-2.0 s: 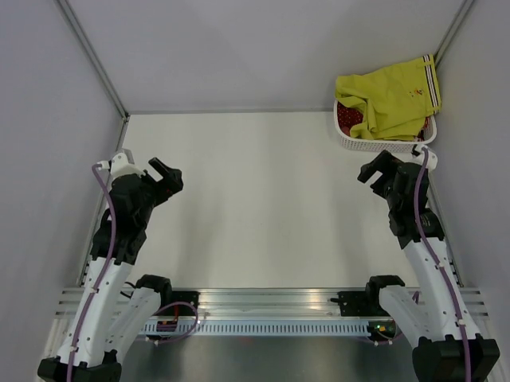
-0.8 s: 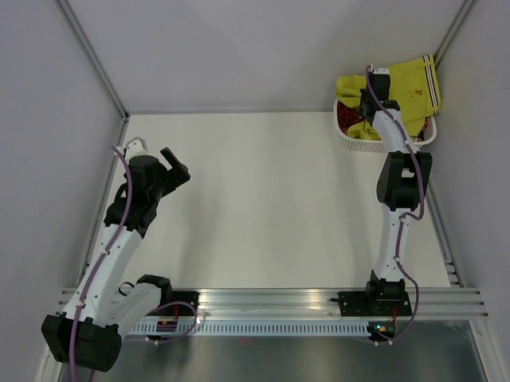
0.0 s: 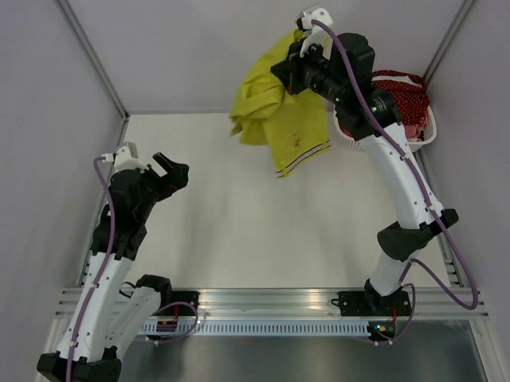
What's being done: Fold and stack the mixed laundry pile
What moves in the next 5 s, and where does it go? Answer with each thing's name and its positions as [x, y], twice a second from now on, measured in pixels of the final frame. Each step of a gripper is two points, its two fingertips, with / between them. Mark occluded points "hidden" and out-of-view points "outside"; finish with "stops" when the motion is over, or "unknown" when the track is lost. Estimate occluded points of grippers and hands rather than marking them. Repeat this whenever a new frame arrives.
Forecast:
yellow-green trousers: [283, 107] [255, 198] [257, 201] [257, 201] [257, 199] [251, 198] [241, 197] [241, 198] [233, 168] [260, 187] [234, 205]
robot's left gripper: [163, 177]/[186, 165] [162, 187]/[183, 173] [174, 222]/[195, 206] [182, 211]/[201, 196] [195, 183]/[202, 177] [196, 173]/[196, 172] [192, 179]/[193, 179] [191, 181]/[191, 181] [153, 134]/[153, 134] [84, 170]/[84, 170] [144, 132]/[154, 124]
robot's right gripper: [276, 65]/[276, 65] [316, 156]/[341, 158] [270, 185]/[292, 172] [271, 203]/[295, 193] [285, 194]/[310, 186] [296, 221]/[320, 218] [285, 203]/[308, 202] [294, 197]/[294, 197] [347, 132]/[347, 132] [445, 104]/[445, 104] [295, 131]/[302, 127]

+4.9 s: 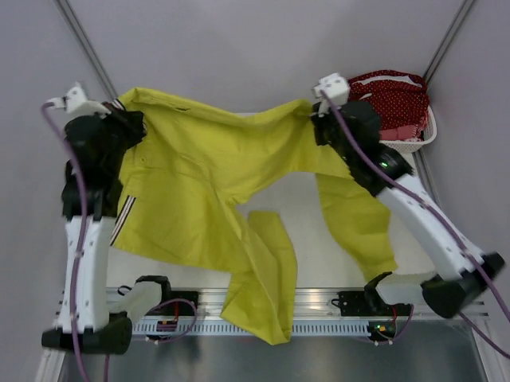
yellow-green trousers: [233, 204] [241, 217] [240, 216] [233, 212] [223, 208] [222, 208] [222, 208] [219, 207] [218, 207] [217, 207] [215, 212]
robot's left gripper: [140, 113]/[141, 113] [138, 163]/[160, 145] [184, 199]/[204, 185] [161, 207]/[174, 186] [147, 212]/[159, 190] [153, 208]/[166, 186] stops
robot's right gripper: [313, 116]/[314, 116] [293, 155]/[319, 150] [324, 219]/[349, 226] [310, 196]/[333, 200] [329, 185]/[353, 194] [360, 214]/[380, 230] [361, 214]/[373, 223] [350, 218]/[355, 221] [352, 221]/[352, 221] [334, 194]/[334, 194] [257, 226]/[257, 226]

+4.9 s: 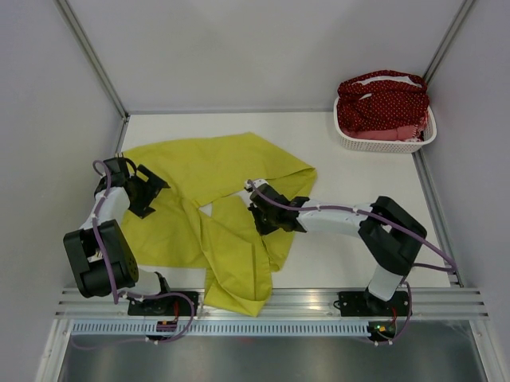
yellow-green trousers: [215, 212] [215, 212] [215, 212] [215, 211] [217, 199] [220, 194] [221, 202] stops
robot's left gripper: [155, 208]/[169, 187] [155, 208]/[169, 187] [156, 209]/[169, 188] [156, 210]/[170, 189] [156, 216]/[170, 195] [155, 215]/[169, 195] [149, 216]/[164, 196] stops
robot's right gripper: [258, 228]/[258, 228] [255, 223]/[278, 214] [253, 239]/[274, 226] [273, 223]/[273, 223] [378, 117]/[378, 117] [363, 95]/[363, 95] [392, 165]/[392, 165] [395, 159]/[395, 144] [388, 115]/[418, 96] [330, 117]/[354, 125] [324, 151]/[343, 164]

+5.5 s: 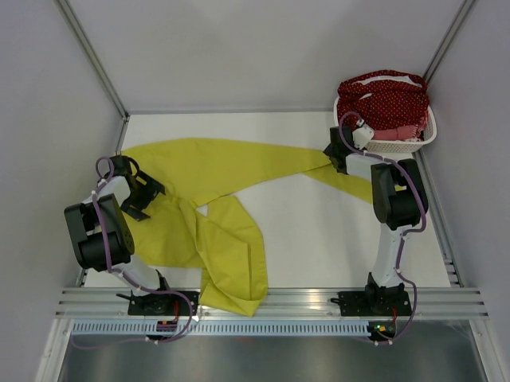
yellow-green trousers: [223, 202] [225, 198] [217, 201] [217, 203] [217, 205] [222, 204] [226, 204] [226, 205] [225, 208] [221, 219] [219, 224]
robot's left gripper: [150, 216]/[164, 195] [150, 215]/[165, 195] [152, 213]/[166, 193] [152, 213]/[166, 193] [152, 213]/[166, 193] [152, 213]/[166, 193] [152, 213]/[166, 193] [162, 204]/[178, 185] [190, 179]/[208, 165] [165, 208]/[182, 191] [162, 212]/[180, 195]
robot's right gripper: [334, 151]/[347, 161] [343, 136]/[343, 136] [343, 161]/[346, 161] [345, 196]/[370, 208] [316, 156]/[341, 156] [350, 170]/[374, 174] [412, 187]/[434, 204] [348, 170]/[371, 178] [338, 178]/[361, 185] [351, 191]/[371, 204] [349, 174]/[370, 185]

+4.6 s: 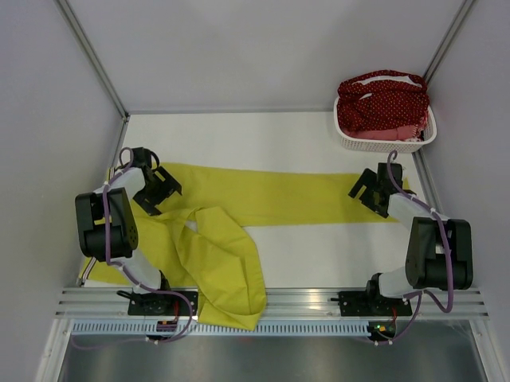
yellow-green trousers: [219, 224] [219, 224] [220, 220] [220, 220] [220, 220] [221, 220] [232, 208] [235, 205] [235, 204] [233, 201] [232, 201]
robot's left gripper: [162, 213]/[180, 195] [162, 212]/[180, 194] [164, 203]/[182, 186] [154, 192]/[173, 174] [149, 240]/[168, 219] [150, 243]/[168, 222] [151, 241]/[168, 221] [151, 232]/[168, 212] [150, 226]/[166, 206] stops
robot's right gripper: [352, 195]/[372, 208] [344, 176]/[365, 186] [346, 165]/[369, 172] [283, 164]/[308, 156] [215, 230]/[232, 211] [239, 212]/[239, 212] [372, 193]/[372, 193] [406, 198]/[406, 198] [438, 198]/[438, 198] [414, 161]/[414, 161] [391, 163]/[418, 174]

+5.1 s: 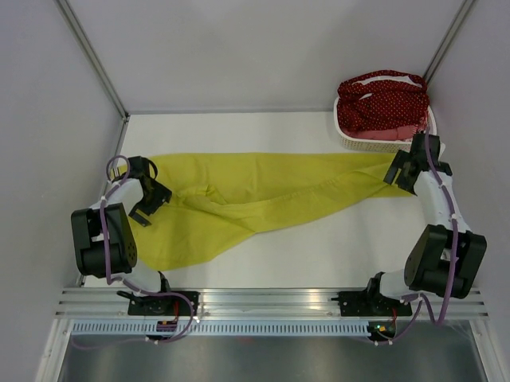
yellow-green trousers: [231, 201] [231, 201] [231, 199] [237, 198] [247, 201] [254, 203] [257, 203] [257, 203] [258, 210] [259, 216] [259, 216]
robot's left gripper: [150, 222]/[166, 202] [153, 221]/[169, 201] [153, 221]/[169, 201] [151, 221]/[167, 201] [151, 221]/[167, 201] [148, 220]/[164, 201] [147, 220]/[163, 200] [158, 213]/[176, 193] [149, 236]/[163, 213] [141, 225]/[152, 201] [149, 203]/[164, 182]
robot's right gripper: [392, 183]/[419, 194] [361, 180]/[386, 174] [390, 163]/[390, 163] [423, 166]/[423, 166] [429, 169]/[429, 169] [411, 186]/[439, 182] [431, 168]/[461, 173] [354, 186]/[376, 197] [347, 207]/[365, 221] [351, 210]/[369, 226] [301, 171]/[325, 174]

